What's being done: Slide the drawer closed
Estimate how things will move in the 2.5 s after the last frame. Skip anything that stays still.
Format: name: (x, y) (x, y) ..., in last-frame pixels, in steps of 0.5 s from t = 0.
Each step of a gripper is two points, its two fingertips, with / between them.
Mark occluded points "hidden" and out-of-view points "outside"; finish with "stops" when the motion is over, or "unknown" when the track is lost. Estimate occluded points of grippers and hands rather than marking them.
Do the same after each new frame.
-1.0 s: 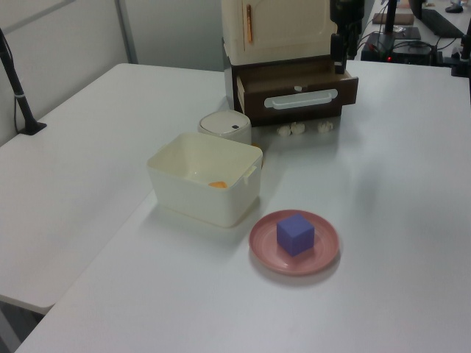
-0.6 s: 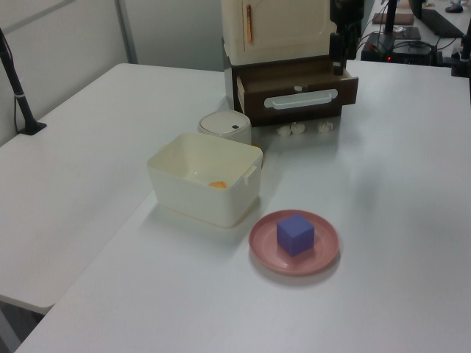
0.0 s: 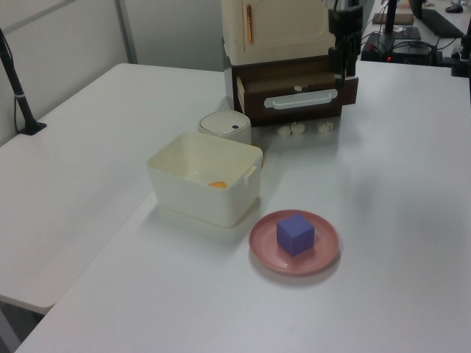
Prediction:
dark brown drawer with white handle: (297, 90) (297, 89) (291, 80) (288, 76) stops
gripper: (351, 77)/(341, 87) (329, 114)/(318, 118) (316, 103)/(305, 106) (316, 92)/(306, 95) (332, 84)/(322, 96) (341, 70)/(334, 86)

